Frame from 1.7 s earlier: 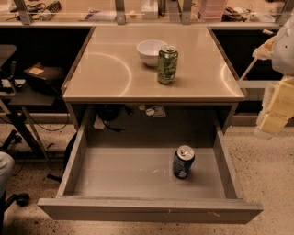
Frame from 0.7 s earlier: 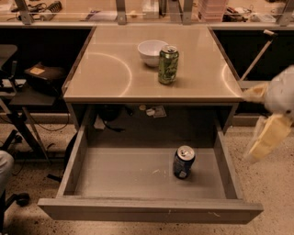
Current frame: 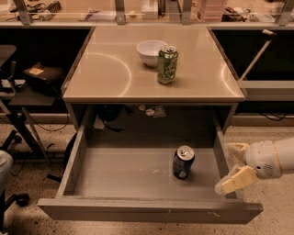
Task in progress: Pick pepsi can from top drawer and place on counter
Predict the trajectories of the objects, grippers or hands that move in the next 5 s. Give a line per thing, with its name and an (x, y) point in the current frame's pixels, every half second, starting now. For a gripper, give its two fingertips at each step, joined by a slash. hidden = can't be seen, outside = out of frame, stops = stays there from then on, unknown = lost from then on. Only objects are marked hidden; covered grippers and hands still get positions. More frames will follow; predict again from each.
blue pepsi can: (183, 162) (183, 162) (183, 162) (183, 162) (183, 162) (183, 162) (179, 161) (175, 160) (172, 160) (168, 162) (167, 163)
robot gripper: (217, 190)/(226, 146) (213, 189)/(226, 146) (197, 187)/(219, 146) (179, 181)/(209, 142) (170, 177)/(204, 141) (159, 172)/(198, 137) (151, 174)/(190, 137) (146, 177)/(184, 138) (147, 172)/(179, 140) (152, 164)/(171, 144) (153, 160)/(167, 146)

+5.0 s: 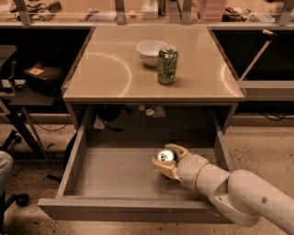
blue pepsi can: (167, 163) (157, 143) (144, 118) (138, 98) (145, 95) (149, 82) (152, 69) (157, 55) (165, 48) (171, 49) (176, 50)
green soda can: (168, 65) (168, 65) (168, 65) (168, 65) (168, 65) (168, 65) (168, 65) (169, 64) (175, 61) (185, 59) (188, 58)
robot gripper: (153, 160)/(167, 146) (142, 140)/(156, 125) (127, 115)/(144, 98) (118, 95)/(138, 77) (125, 91)/(143, 74) (128, 77)/(146, 61) (131, 64)/(149, 48) (135, 48)/(153, 34) (143, 41)/(160, 28) (150, 42)/(167, 29) (157, 41)/(174, 31)

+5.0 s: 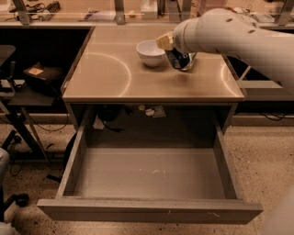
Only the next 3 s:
blue pepsi can: (176, 50) (176, 48) (182, 47) (187, 48) stops
green soda can: (188, 58) (188, 55) (190, 52) hidden hidden (186, 52) (187, 51)
robot gripper: (157, 41)/(174, 31) (158, 37)/(175, 28) (166, 35)/(183, 28) (173, 35)/(189, 29) stops

